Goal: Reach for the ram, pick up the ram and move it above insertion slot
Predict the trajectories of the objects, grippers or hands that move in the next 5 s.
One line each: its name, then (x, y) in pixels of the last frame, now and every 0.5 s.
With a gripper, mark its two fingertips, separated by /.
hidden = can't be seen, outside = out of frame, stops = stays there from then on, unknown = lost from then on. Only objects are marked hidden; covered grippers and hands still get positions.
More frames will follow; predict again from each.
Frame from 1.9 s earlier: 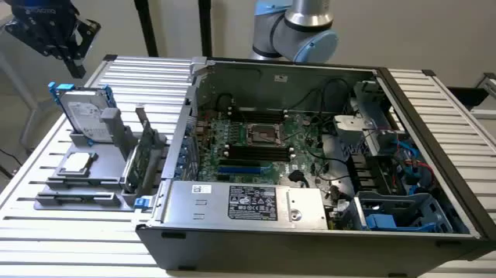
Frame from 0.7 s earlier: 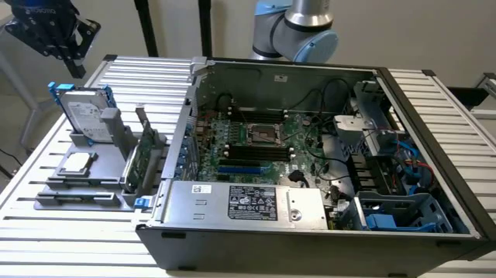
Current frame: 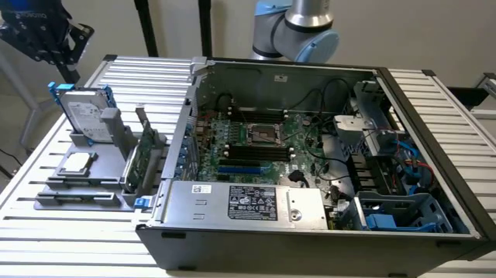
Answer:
black robot gripper: (69, 83)/(75, 83) (60, 92)/(66, 91) (52, 101)/(58, 99) (44, 109)/(50, 107) (40, 115)/(45, 112) stops

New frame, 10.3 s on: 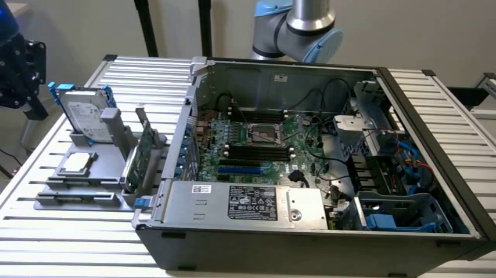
black robot gripper: (38, 120)/(43, 117) (38, 121)/(43, 118) (38, 123)/(43, 119) (39, 127)/(45, 121) (39, 132)/(48, 122) (40, 136)/(50, 124) (42, 141)/(53, 127) (46, 144)/(56, 131) (48, 148)/(59, 134) (51, 153)/(61, 139) (53, 157)/(63, 143)

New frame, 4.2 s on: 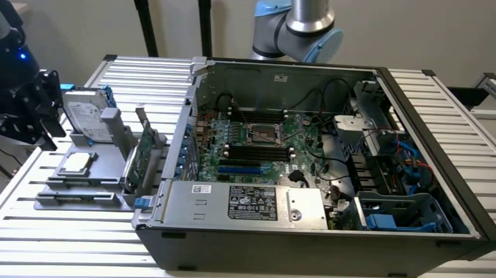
black robot gripper: (50, 150)/(60, 136) (52, 154)/(62, 141) (54, 159)/(64, 145) (56, 164)/(66, 150) (58, 169)/(68, 155) (60, 176)/(68, 161) (62, 181)/(70, 167) (65, 185)/(73, 170) (68, 188)/(75, 173) (71, 191)/(77, 177) (73, 194)/(80, 180)

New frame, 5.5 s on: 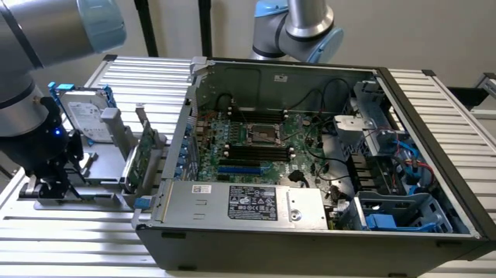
black robot gripper: (76, 198)/(82, 184) (76, 200)/(82, 186) (76, 202)/(82, 188) (77, 203)/(84, 189) (79, 203)/(85, 190) stops

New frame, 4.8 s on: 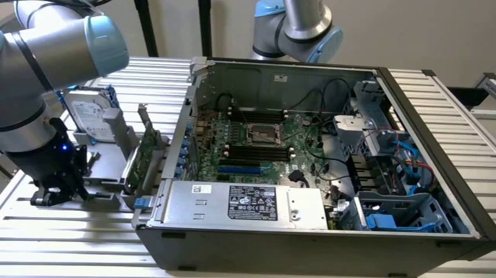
green RAM stick: (77, 196) (75, 194) (74, 193) (72, 191) (68, 186) (63, 179) (59, 171) (58, 162) (60, 153) (62, 143) (64, 136)
black robot gripper: (83, 198)/(84, 195) (81, 196)/(83, 193) (79, 194)/(81, 191) (77, 192)/(79, 188) (73, 187)/(75, 184) (68, 180)/(70, 177) (63, 172)/(65, 169) (63, 163)/(66, 160) (67, 153)/(69, 150) (70, 144)/(72, 140) (73, 137)/(75, 133)

